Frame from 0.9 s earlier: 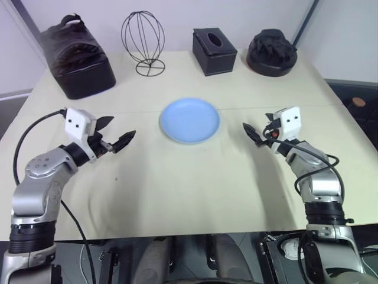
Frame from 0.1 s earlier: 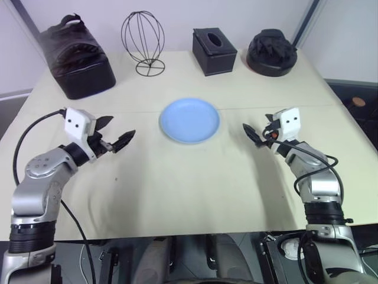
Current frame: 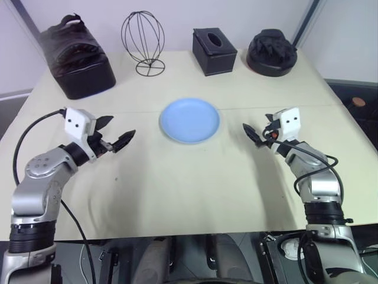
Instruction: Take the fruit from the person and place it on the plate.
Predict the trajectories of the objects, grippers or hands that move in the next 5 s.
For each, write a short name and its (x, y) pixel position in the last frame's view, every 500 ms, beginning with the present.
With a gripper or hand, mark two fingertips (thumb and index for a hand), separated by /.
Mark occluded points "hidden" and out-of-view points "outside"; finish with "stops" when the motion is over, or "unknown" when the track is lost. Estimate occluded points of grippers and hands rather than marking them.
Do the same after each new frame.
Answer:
orange fruit: hidden hidden (291, 59) (147, 79) (138, 88) (141, 90) (142, 92) (150, 96) (171, 98) (189, 105) (207, 112)
left gripper: (114, 117)/(135, 130) (114, 116)/(136, 129) (113, 117)/(135, 130) (112, 118)/(134, 131) (111, 118)/(133, 131) (117, 97)/(140, 109) (126, 85)/(150, 95) (141, 86)/(162, 97) (149, 82)/(169, 95) (129, 76)/(151, 88) (109, 70)/(133, 80)
right gripper: (243, 123)/(265, 115) (242, 124)/(264, 115) (242, 124)/(264, 115) (238, 125)/(259, 114) (222, 131)/(236, 110) (214, 132)/(228, 112) (211, 133)/(226, 113) (212, 132)/(228, 113) (215, 130)/(231, 112) (222, 123)/(242, 107) (230, 115)/(252, 102)
person's hand: outside outside (266, 57)/(276, 59) (144, 69)/(147, 72) (136, 79)/(142, 79) (138, 80)/(144, 81) (138, 81)/(145, 82) (176, 81)/(180, 84) (260, 83)/(260, 91) outside outside

